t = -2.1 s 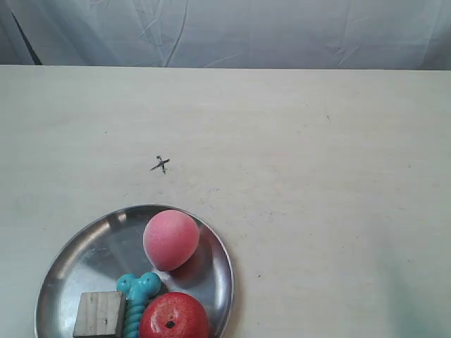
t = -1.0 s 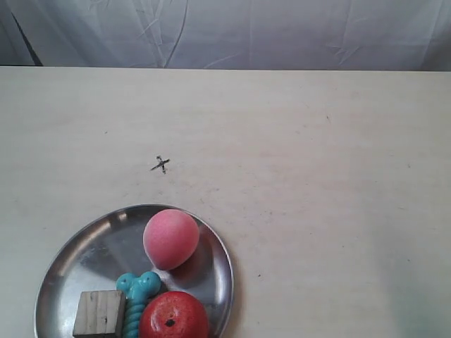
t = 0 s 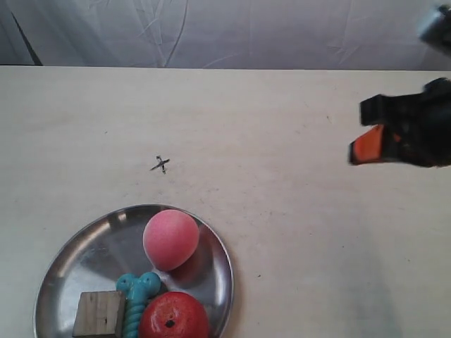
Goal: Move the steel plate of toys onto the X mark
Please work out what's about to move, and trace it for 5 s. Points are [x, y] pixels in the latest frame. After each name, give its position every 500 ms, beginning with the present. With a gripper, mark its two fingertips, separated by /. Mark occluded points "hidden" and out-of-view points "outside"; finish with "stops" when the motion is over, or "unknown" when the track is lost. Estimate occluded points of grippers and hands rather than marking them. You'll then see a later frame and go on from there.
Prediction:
round steel plate of toys: [134, 293] [134, 293] [134, 293] [134, 293] [134, 293] [137, 292] [144, 283] [143, 243] [142, 191] [148, 179] [155, 167]
robot's left gripper: outside [8, 238]/[8, 238] [20, 255]/[20, 255] [18, 265]/[41, 256] [34, 286]/[57, 275] [57, 287]/[67, 283] [61, 287]/[68, 284] [61, 226]/[68, 223] [77, 171]/[83, 170] [99, 155]/[103, 154] [98, 151]/[116, 145]
robot's right gripper: [343, 157]/[344, 157] [260, 220]/[261, 220] [265, 240]/[266, 240] [237, 263]/[269, 263] [221, 275]/[253, 279] [221, 285]/[243, 290] [233, 290]/[235, 291] [224, 241]/[226, 241] [210, 182]/[212, 182] [218, 169]/[221, 170] [210, 164]/[231, 166]

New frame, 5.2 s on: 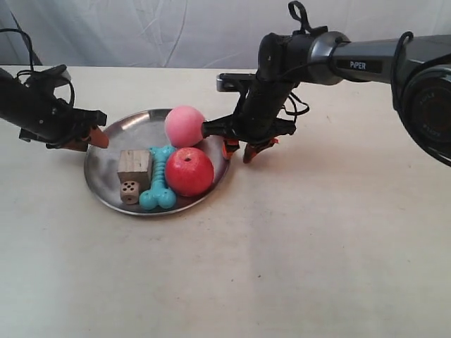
robot's left gripper: [92, 148]/[112, 144] [52, 100]/[58, 100] [4, 8]/[4, 8] outside outside outside outside outside outside outside outside
robot's right gripper: [227, 158]/[249, 156] [260, 120]/[260, 120] [309, 55]/[309, 55] outside outside outside outside outside outside stops

